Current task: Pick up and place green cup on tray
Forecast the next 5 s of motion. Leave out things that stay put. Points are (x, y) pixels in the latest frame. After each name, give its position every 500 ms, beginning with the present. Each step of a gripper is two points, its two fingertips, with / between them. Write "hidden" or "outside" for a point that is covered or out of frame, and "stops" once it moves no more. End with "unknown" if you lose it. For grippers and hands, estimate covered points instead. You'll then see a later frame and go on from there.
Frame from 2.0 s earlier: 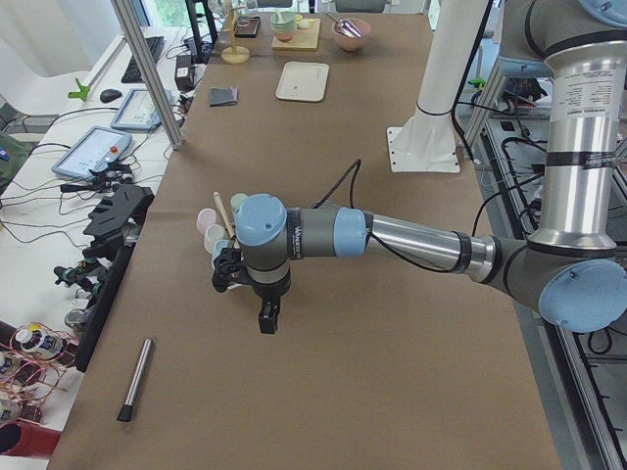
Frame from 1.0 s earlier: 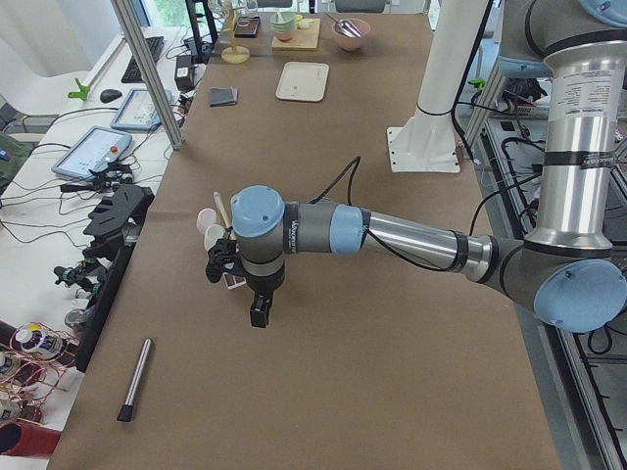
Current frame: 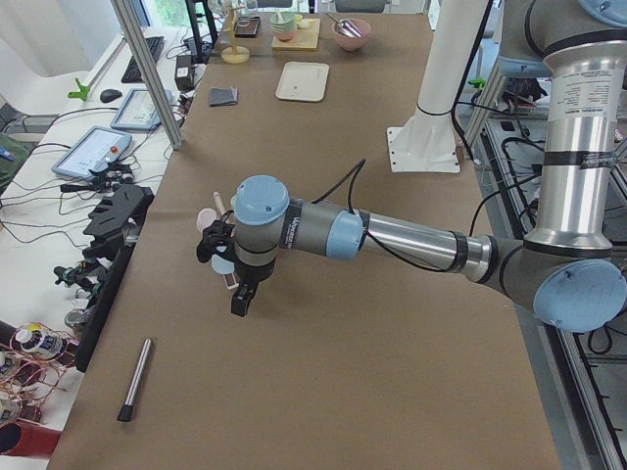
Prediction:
robot's left gripper: (242, 310)/(258, 278) (231, 298)/(251, 269) (222, 277)/(247, 258) (197, 241)/(228, 238) (196, 202)/(227, 211) (203, 169)/(232, 189) (230, 163)/(253, 186) (246, 173)/(265, 193) (248, 183)/(265, 201) (244, 176)/(258, 193) (241, 187)/(253, 204)
robot's right gripper: (311, 14)/(309, 6) (308, 14)/(307, 6) (310, 16)/(309, 7) (312, 16)/(311, 8) (314, 15)/(313, 7) (313, 15)/(312, 7) (310, 24)/(310, 15) (309, 42)/(309, 34) (308, 58)/(308, 49) (309, 63)/(309, 56) (309, 65)/(309, 60)

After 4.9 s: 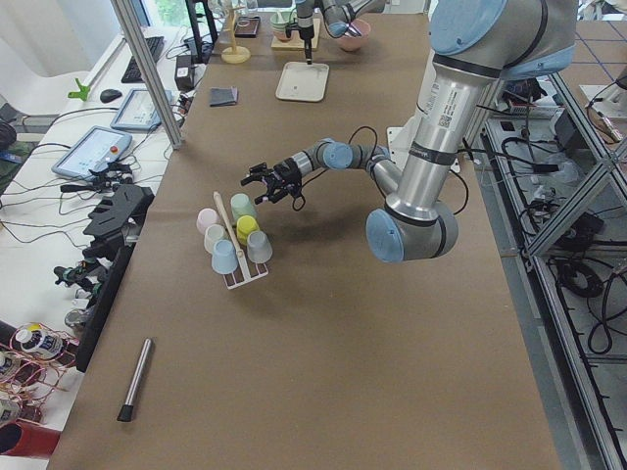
cream rectangular tray: (303, 81) (305, 82) (307, 83) (308, 84) (301, 90) (296, 106) (297, 120) (303, 133) (310, 145) stops
robot's left gripper: (241, 185)/(254, 202) (239, 193)/(251, 210) (238, 198)/(250, 215) (237, 201)/(248, 218) (235, 202)/(246, 219) (231, 200)/(243, 217) (231, 203)/(242, 220) (230, 203)/(242, 220) (230, 205)/(241, 221) (229, 207)/(238, 219) (229, 205)/(237, 218)
robot's right gripper: (309, 65)/(309, 59) (307, 66)/(307, 61) (307, 65)/(307, 65) (306, 65)/(306, 65) (297, 67)/(297, 67) (293, 82)/(293, 82) (300, 104)/(300, 103) (307, 117)/(307, 116) (311, 121)/(311, 120) stops

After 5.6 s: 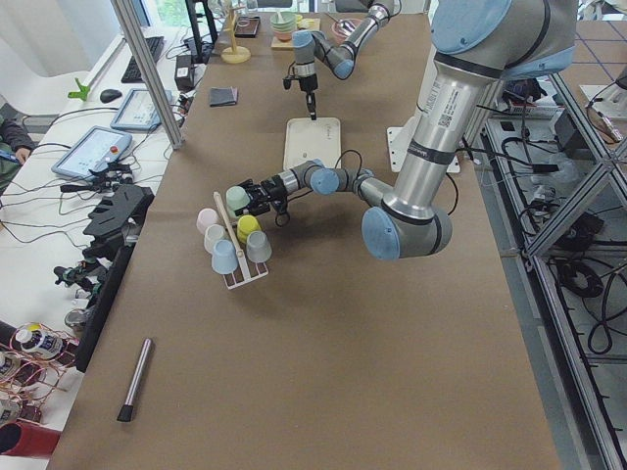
pale green cup: (238, 200) (237, 198) (237, 196) (238, 191) (240, 183) (243, 169) (246, 155) (250, 142) (263, 136) (276, 130) (288, 127)
robot's left gripper: (227, 201)/(235, 213) (226, 199)/(233, 212) (227, 199)/(233, 212) (228, 193)/(233, 206) (229, 184)/(235, 197) (231, 176)/(235, 189) (235, 158)/(239, 171) (242, 140)/(244, 157) (255, 128)/(259, 147) (268, 120)/(277, 134) (279, 122)/(293, 125)
robot's right gripper: (313, 120)/(313, 120) (314, 121)/(314, 121) (306, 115)/(308, 109) (297, 84)/(299, 76) (309, 36)/(308, 28) (318, 12)/(315, 4) stops

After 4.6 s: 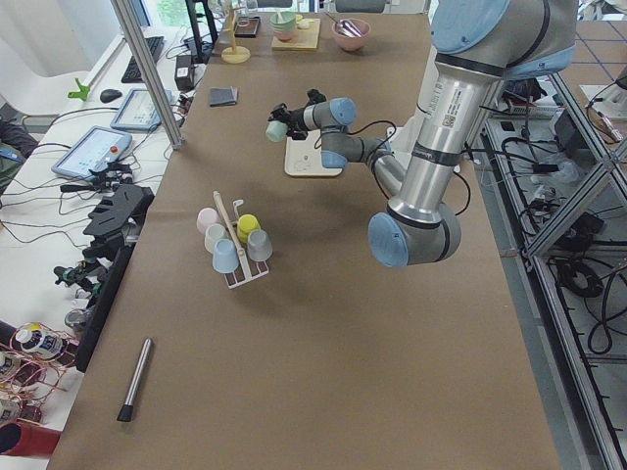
pale green cup: (278, 129) (291, 127) (301, 127) (305, 131) (308, 135) (311, 139) (312, 141) stops
robot's left gripper: (270, 120)/(281, 133) (281, 122)/(296, 124) (289, 119)/(303, 116) (292, 121)/(307, 118) (299, 128)/(313, 124) (303, 129)/(317, 125) (303, 131)/(317, 127) (302, 135)/(316, 131) (303, 136)/(317, 133) stops

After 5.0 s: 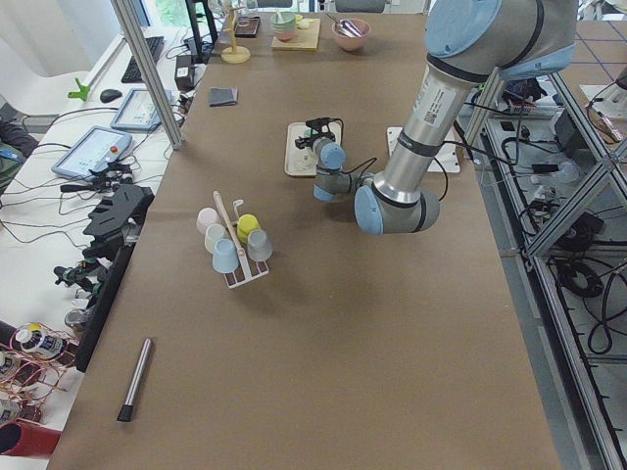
robot's left gripper: (301, 138)/(321, 134) (302, 138)/(323, 134) (303, 133)/(324, 129) (297, 122)/(318, 118) (273, 129)/(294, 128) (245, 153)/(265, 156) (229, 165)/(249, 170) (210, 158)/(232, 160) (208, 195)/(230, 183) (232, 263)/(248, 237) (269, 322)/(278, 289)

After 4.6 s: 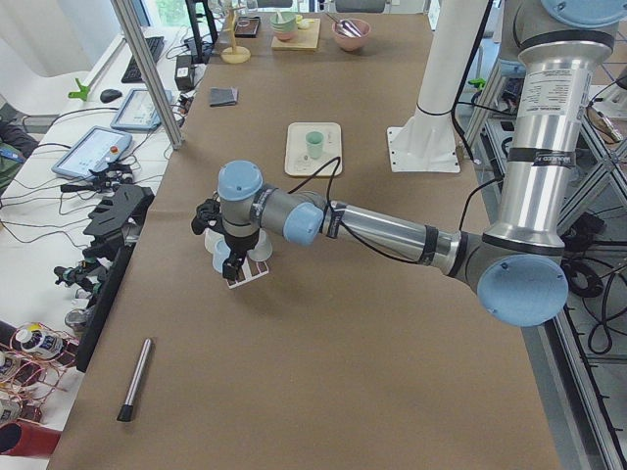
robot's left gripper: (236, 276)/(251, 248) (274, 327)/(282, 293) (288, 334)/(292, 299) (290, 346)/(296, 310) (286, 349)/(292, 313) stops

